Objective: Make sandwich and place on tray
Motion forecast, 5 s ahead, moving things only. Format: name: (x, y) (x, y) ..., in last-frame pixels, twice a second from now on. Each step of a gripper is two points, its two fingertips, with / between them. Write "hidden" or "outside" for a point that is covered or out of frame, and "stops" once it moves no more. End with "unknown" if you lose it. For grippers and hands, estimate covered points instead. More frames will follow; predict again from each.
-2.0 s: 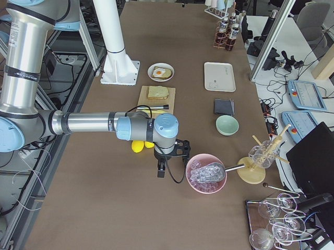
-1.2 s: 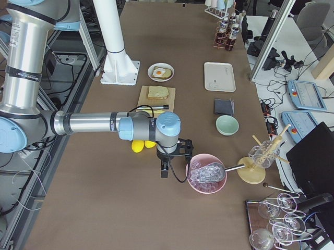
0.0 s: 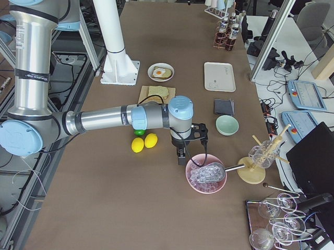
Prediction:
robot's left gripper: (193, 4)/(188, 7) (198, 3)/(194, 6) (199, 16)/(195, 18) (192, 34)/(189, 37) (185, 44)/(183, 46) (183, 46)/(180, 49) stops
robot's right gripper: (180, 145)/(181, 163) (188, 133)/(192, 150) (188, 113)/(189, 128) (183, 96)/(182, 108) (169, 92)/(167, 104) (157, 90)/(156, 101) (149, 91)/(148, 100) (150, 92)/(149, 99) (155, 94)/(154, 101) stops

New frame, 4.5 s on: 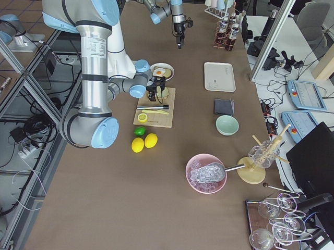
plain bread slice: (158, 93) (158, 92) (158, 92) (158, 89) (159, 82) (160, 76) (162, 71) (163, 66) (163, 67) stops
robot's right gripper: (156, 93)/(155, 101) (155, 93)/(154, 101) (154, 94)/(153, 100) (153, 94)/(152, 95) (153, 87)/(152, 88) (154, 75)/(154, 76) (157, 70)/(157, 71) (158, 69)/(158, 70) (158, 70)/(158, 71) (158, 70)/(158, 71) (161, 66)/(159, 74)

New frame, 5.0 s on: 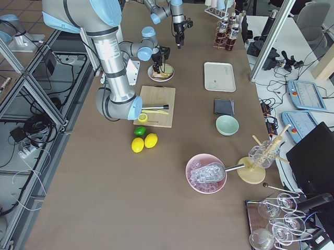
plain bread slice: (163, 69) (163, 69) (163, 69) (163, 69) (163, 69) (163, 69) (163, 69) (163, 69) (163, 69) (171, 69) (183, 69)
round white plate: (161, 72) (161, 72) (161, 72) (161, 72) (161, 72) (161, 72) (161, 72) (161, 72) (161, 72) (169, 72) (181, 72)
bread slice with fried egg: (162, 73) hidden hidden hidden hidden (162, 73) (162, 73) (162, 73) (162, 73) (170, 73) (182, 73)
robot's left gripper: (182, 47)/(179, 50) (180, 48)/(178, 51) (174, 52)/(173, 55) (167, 57)/(167, 60) (163, 60)/(162, 64) (164, 60)/(163, 63) (164, 62)/(163, 64) (162, 63)/(161, 66) (161, 65)/(161, 66) (163, 65)/(163, 65) (172, 62)/(172, 63)
robot's right gripper: (161, 66)/(159, 73) (172, 75)/(170, 84) (182, 97)/(183, 107) (186, 112)/(187, 124) (187, 114)/(188, 127) (186, 116)/(187, 129) (186, 116)/(187, 129) (186, 117)/(187, 130) (185, 118)/(186, 131) (184, 122)/(185, 135) (183, 135)/(184, 150)

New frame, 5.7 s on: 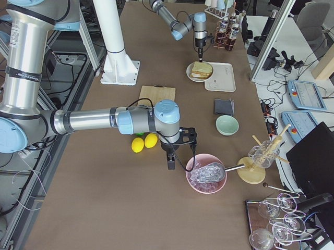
plain bread slice: (202, 68) (215, 68) (222, 70) (220, 75) stops
round white plate: (200, 72) (213, 72) (220, 73) (218, 77) stops
bread slice with fried egg: (201, 72) (214, 72) (221, 74) (219, 78) stops
robot's left gripper: (199, 64)/(199, 64) (216, 63)/(216, 63) (218, 66)/(218, 66) (219, 63)/(218, 66) (210, 47)/(209, 51) (201, 22)/(199, 24) (198, 5)/(195, 8) outside outside stops
robot's right gripper: (171, 150)/(172, 167) (170, 151)/(170, 169) (170, 152)/(170, 170) (170, 153)/(170, 171) (169, 153)/(170, 171) (167, 155)/(167, 172) (167, 155)/(167, 172) (167, 154)/(167, 172) (167, 155)/(167, 173) (166, 159)/(165, 176) (163, 162)/(161, 180)

